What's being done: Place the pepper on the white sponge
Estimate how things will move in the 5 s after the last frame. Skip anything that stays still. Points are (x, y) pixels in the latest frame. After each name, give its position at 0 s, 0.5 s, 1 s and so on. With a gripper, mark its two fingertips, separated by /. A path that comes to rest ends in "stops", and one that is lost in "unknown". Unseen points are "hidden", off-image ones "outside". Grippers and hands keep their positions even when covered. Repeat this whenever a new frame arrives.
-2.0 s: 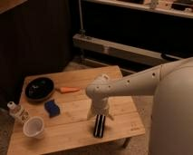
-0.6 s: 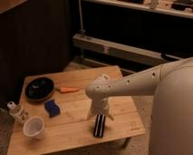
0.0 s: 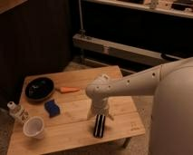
robot's right gripper: (89, 118)/(110, 117) (92, 113)/(113, 111) (95, 96)/(112, 89) (92, 91)/(105, 82) (91, 91)/(104, 81) (85, 95)/(92, 79) (77, 96)/(79, 80) (69, 97)/(70, 81) (66, 98)/(67, 82) (64, 96)/(66, 81) (64, 96)/(66, 82)

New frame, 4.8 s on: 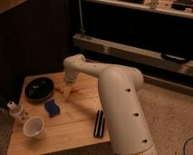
orange toy carrot: (68, 90) (68, 90) (68, 90) (68, 90) (67, 92) (66, 92) (68, 94) (67, 100) (56, 109) (47, 108) (48, 107)
robot's right gripper: (64, 96)/(66, 81) (65, 95)/(67, 82) (65, 95)/(67, 82) (64, 96)/(65, 86) (63, 95)/(64, 89) (63, 96)/(64, 89) (66, 96)/(65, 88) (62, 107)/(60, 98) (52, 116)/(49, 108) (44, 113)/(40, 105) (46, 111)/(43, 104)

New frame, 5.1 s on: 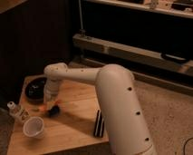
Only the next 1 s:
robot's right gripper: (47, 111)/(43, 103) (49, 111)/(46, 102) (50, 113)/(45, 101)

